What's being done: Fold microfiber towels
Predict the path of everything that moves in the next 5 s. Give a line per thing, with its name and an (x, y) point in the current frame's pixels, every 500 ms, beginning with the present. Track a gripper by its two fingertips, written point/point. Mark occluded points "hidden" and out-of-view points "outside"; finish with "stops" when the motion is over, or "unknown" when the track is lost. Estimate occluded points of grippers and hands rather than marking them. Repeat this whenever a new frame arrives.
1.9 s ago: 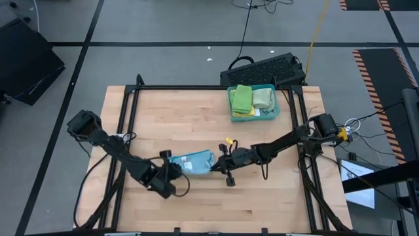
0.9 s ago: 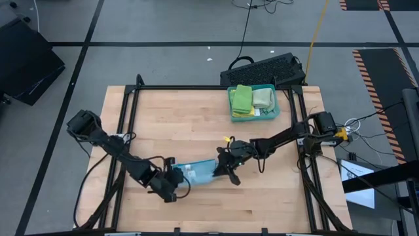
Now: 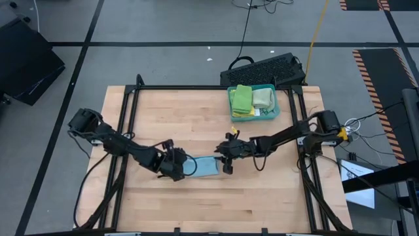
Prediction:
robot's left gripper: (183, 155)/(185, 160) (193, 161)/(195, 167) (189, 159)/(190, 164) (191, 161)/(192, 167) (209, 167)/(210, 179) (213, 163)/(215, 173) (212, 163)/(214, 172) (208, 163)/(210, 173) (208, 169)/(209, 171) (211, 172)/(211, 172) (210, 174)/(210, 174)
robot's right gripper: (213, 158)/(214, 153) (209, 171)/(209, 166) (209, 166)/(210, 164) (226, 161)/(226, 156) (239, 156)/(239, 150) (245, 159)/(245, 153) (247, 158)/(247, 152) (247, 158)/(247, 152) (247, 158)/(247, 152) (247, 158)/(247, 152) (232, 169)/(231, 162)

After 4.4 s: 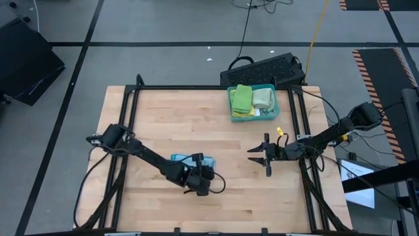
blue microfiber towel: (192, 165) (194, 167) (192, 172) (188, 177) (184, 181) (182, 183) (193, 175) (209, 162) (222, 150) (222, 139) (219, 161)
robot's left gripper: (211, 171)/(211, 171) (211, 173)/(211, 174) (208, 178)/(208, 179) (202, 184)/(202, 184) (194, 189)/(194, 189) (193, 190)/(193, 190) (198, 178)/(198, 178) (222, 152)/(222, 153) (225, 148)/(225, 148) (226, 142)/(226, 142) (223, 173)/(223, 173)
robot's right gripper: (247, 158)/(247, 152) (237, 164)/(237, 158) (215, 180)/(213, 168) (206, 187)/(203, 175) (203, 188)/(200, 180) (198, 192)/(195, 186) (203, 177)/(203, 176) (228, 155)/(228, 155) (232, 146)/(232, 146) (233, 138)/(233, 137) (230, 172)/(230, 172)

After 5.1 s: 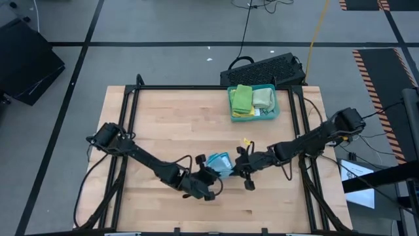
robot's left gripper: (221, 173)/(221, 173) (213, 173)/(213, 173) (210, 163)/(211, 164) (212, 157)/(214, 161) (213, 152)/(217, 159) (210, 159)/(213, 167) (211, 170)/(211, 184) (215, 174)/(212, 185) (216, 169)/(214, 179) (217, 168)/(216, 170) (221, 162)/(220, 164)
robot's right gripper: (229, 174)/(229, 173) (222, 178)/(222, 178) (219, 170)/(219, 169) (223, 164)/(224, 157) (218, 172)/(217, 167) (217, 171)/(217, 170) (219, 169)/(220, 164) (226, 169)/(226, 165) (224, 168)/(224, 166) (229, 173)/(229, 167) (226, 168)/(228, 155)

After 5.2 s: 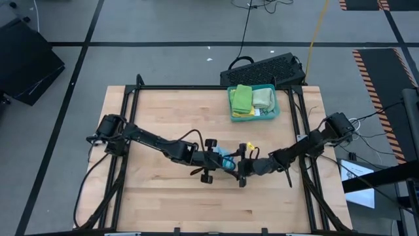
blue microfiber towel: (222, 159) (223, 153) (230, 138) (253, 105) (265, 90) (265, 95) (264, 96) (263, 99) stops
robot's left gripper: (221, 160)/(221, 162) (223, 155)/(223, 157) (216, 136)/(218, 146) (206, 130)/(210, 141) (204, 128)/(208, 135) stops
robot's right gripper: (224, 170)/(224, 156) (221, 157)/(222, 154) (231, 141)/(231, 139) (248, 110)/(248, 108) (264, 91)/(265, 90) (262, 97)/(263, 95) (255, 103)/(259, 96) (250, 103)/(255, 97) (248, 89)/(249, 88) (250, 96)/(250, 96) (253, 95)/(253, 95)

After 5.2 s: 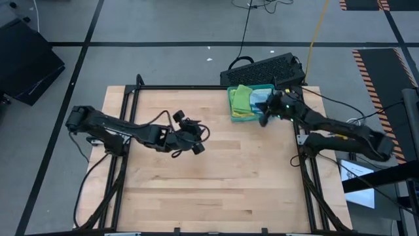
robot's left gripper: (201, 121)/(205, 128) (192, 120)/(196, 126) (193, 130)/(193, 130) (183, 132)/(183, 132) (183, 136)/(183, 136) (183, 136)/(183, 137) (184, 139)/(184, 139) (184, 141)/(184, 141) (180, 144)/(180, 144) (171, 148)/(171, 148) (164, 143)/(164, 143)
robot's right gripper: (254, 103)/(254, 103) (258, 122)/(258, 122) (258, 127)/(258, 127) (259, 131)/(259, 131) (262, 126)/(262, 126) (262, 128)/(262, 128) (260, 142)/(260, 142) (260, 145)/(260, 145) stops

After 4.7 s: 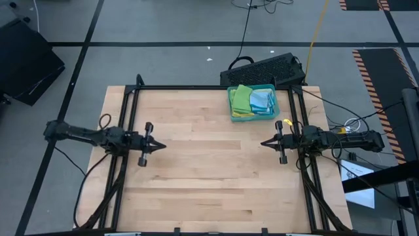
robot's left gripper: (167, 147)/(167, 147) (164, 140)/(164, 141) stops

